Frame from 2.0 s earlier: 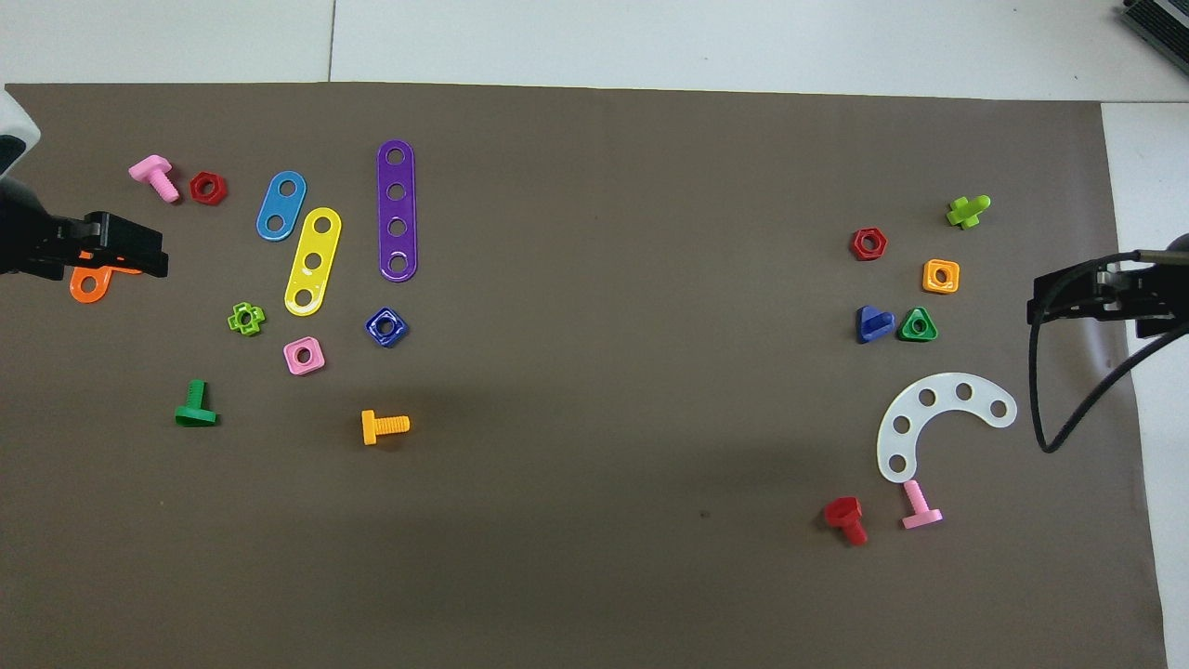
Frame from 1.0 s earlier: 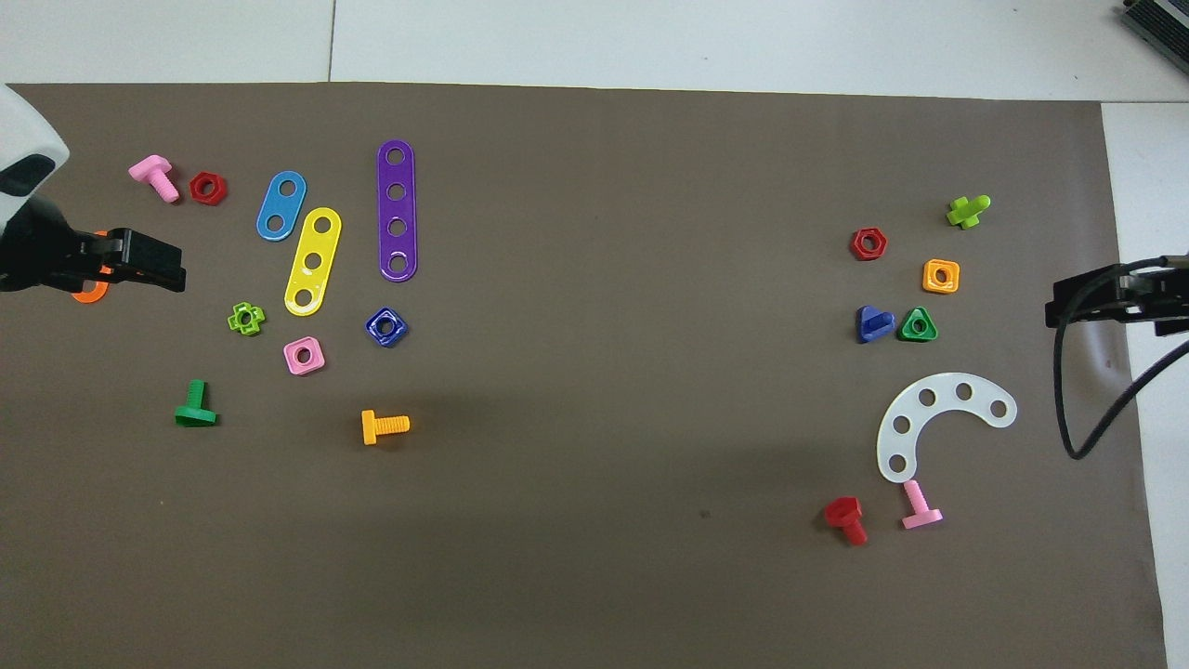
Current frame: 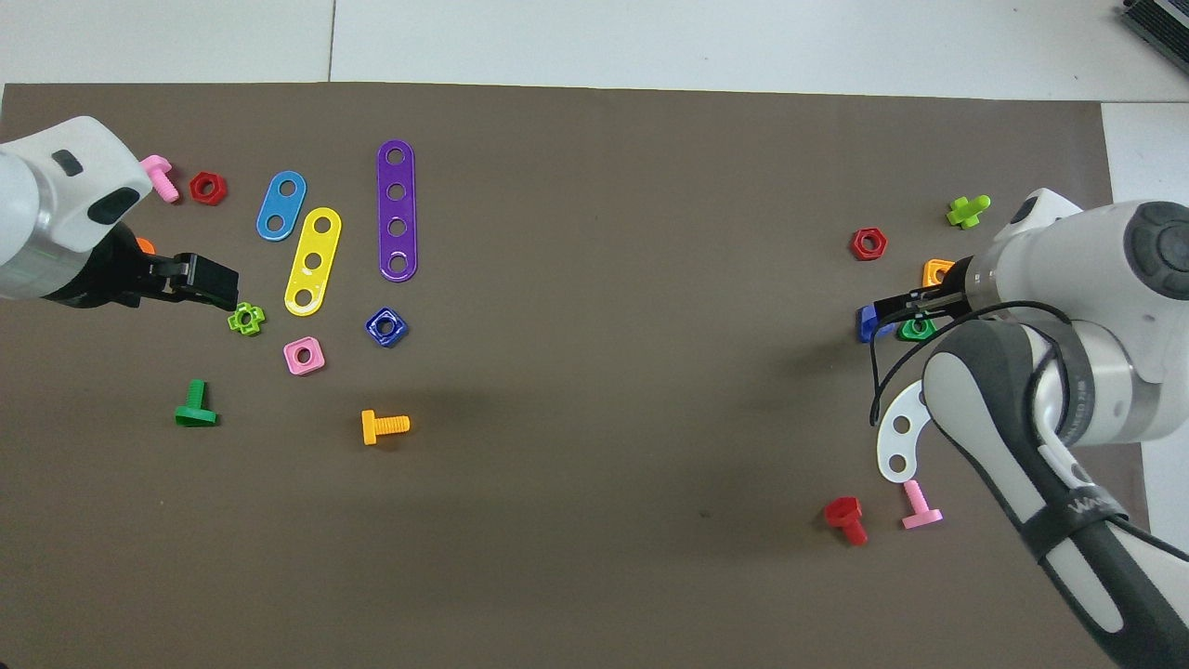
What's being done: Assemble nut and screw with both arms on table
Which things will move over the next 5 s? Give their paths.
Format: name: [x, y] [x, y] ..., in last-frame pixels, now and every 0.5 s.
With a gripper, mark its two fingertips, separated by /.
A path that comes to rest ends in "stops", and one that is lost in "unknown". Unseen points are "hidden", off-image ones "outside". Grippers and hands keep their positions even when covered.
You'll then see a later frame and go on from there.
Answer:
blue square nut: [386, 327] [386, 327] [386, 327] [386, 327] [386, 327] [386, 327] [386, 327] [386, 327] [382, 318] [379, 295] [414, 274]
blue triangular-head screw: [873, 323] [873, 323] [873, 323] [873, 323] [867, 322] [803, 313] [739, 303] [673, 298] [630, 308] hidden [589, 331]
robot's left gripper: [247, 297]/[159, 294] [324, 291]/[250, 290] [371, 295]/[309, 318] [396, 312]/[346, 342] [406, 313]/[362, 344] [407, 312]/[364, 343] [405, 317]/[366, 345] [402, 321]/[370, 344] [396, 321]/[370, 339] [397, 293]/[369, 310] [425, 271]/[395, 286]
robot's right gripper: [937, 297]/[872, 313] [906, 316]/[863, 327] [898, 316]/[865, 324] [891, 314]/[862, 321] [884, 316]/[864, 321] [880, 317]/[867, 320] [827, 275]/[813, 276] [672, 288]/[657, 286] [603, 325]/[589, 323] [598, 327]/[579, 323] [683, 291]/[615, 273]

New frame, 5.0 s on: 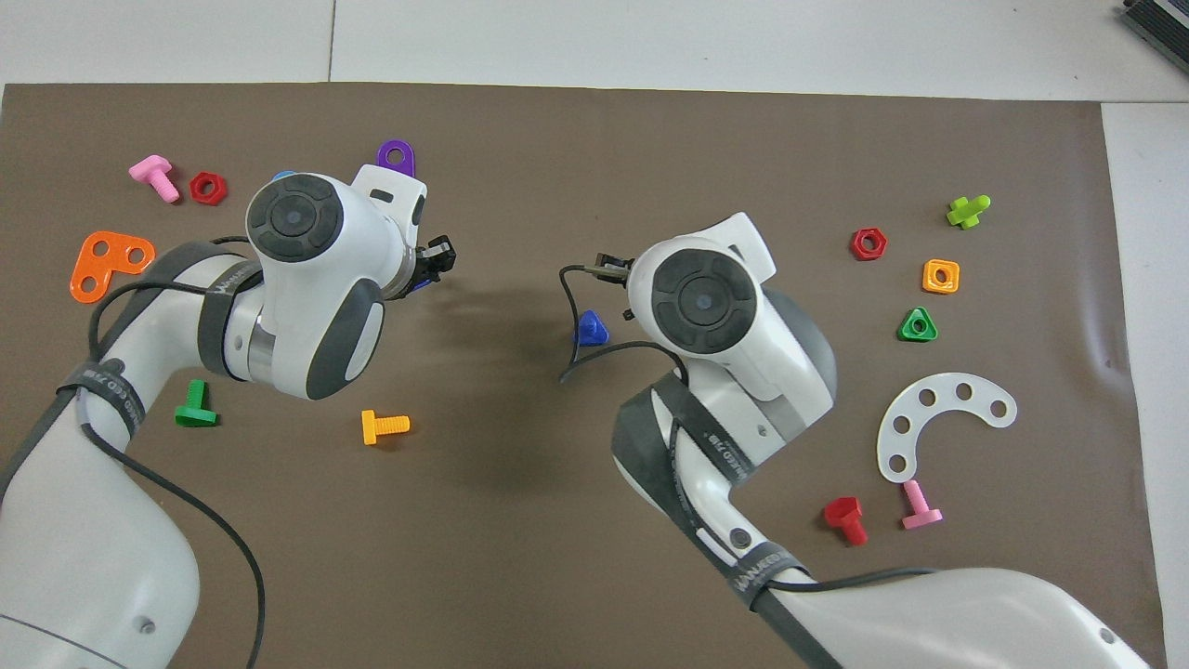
robot's left gripper: [428, 271]/[398, 286] [506, 276]/[473, 286] [564, 294]/[531, 302] [586, 313]/[553, 319] [597, 323]/[564, 328] [600, 323]/[567, 328] [604, 319]/[571, 325] [604, 320]/[571, 326] [599, 331]/[566, 336] [603, 327]/[569, 333] [610, 328]/[568, 335]
robot's right gripper: [693, 288]/[624, 269] [911, 247]/[827, 228] [1062, 297]/[965, 268] outside/[1086, 310] [1181, 334]/[1079, 311] [1174, 333]/[1070, 311] [1166, 333]/[1062, 313] stops

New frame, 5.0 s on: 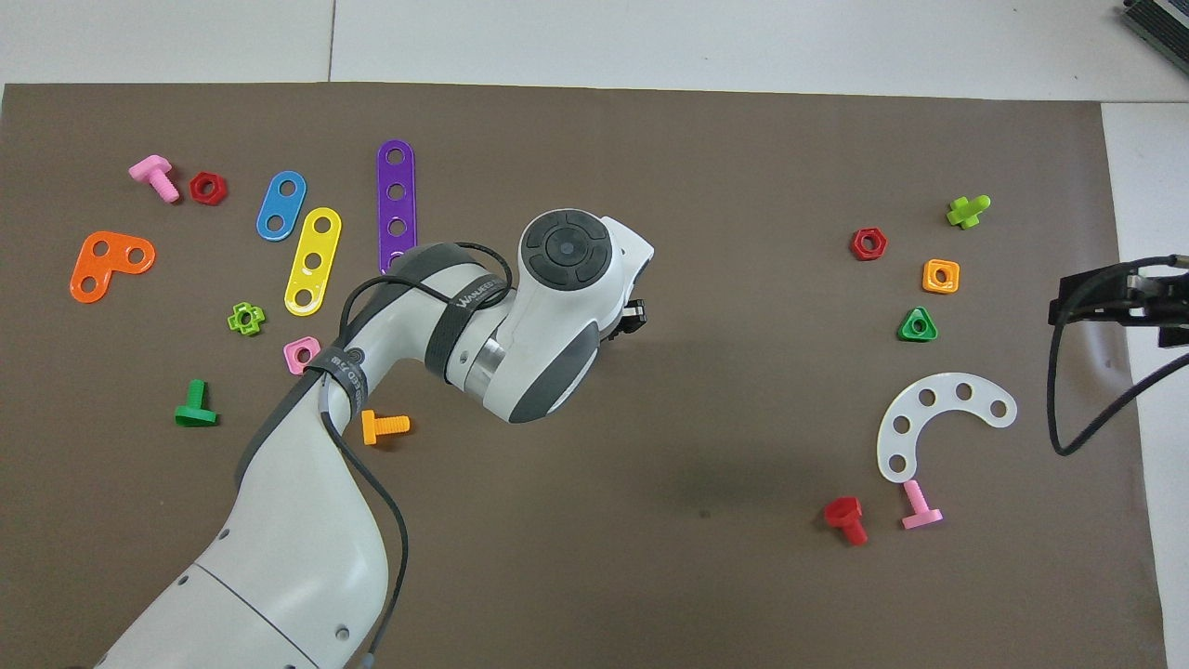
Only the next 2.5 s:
robot's left gripper: [608, 328]/[569, 335] [590, 297]/[540, 308] [399, 221]/[342, 233] [245, 268]/[180, 272] [209, 315]/[109, 323] [208, 305]/[106, 312]

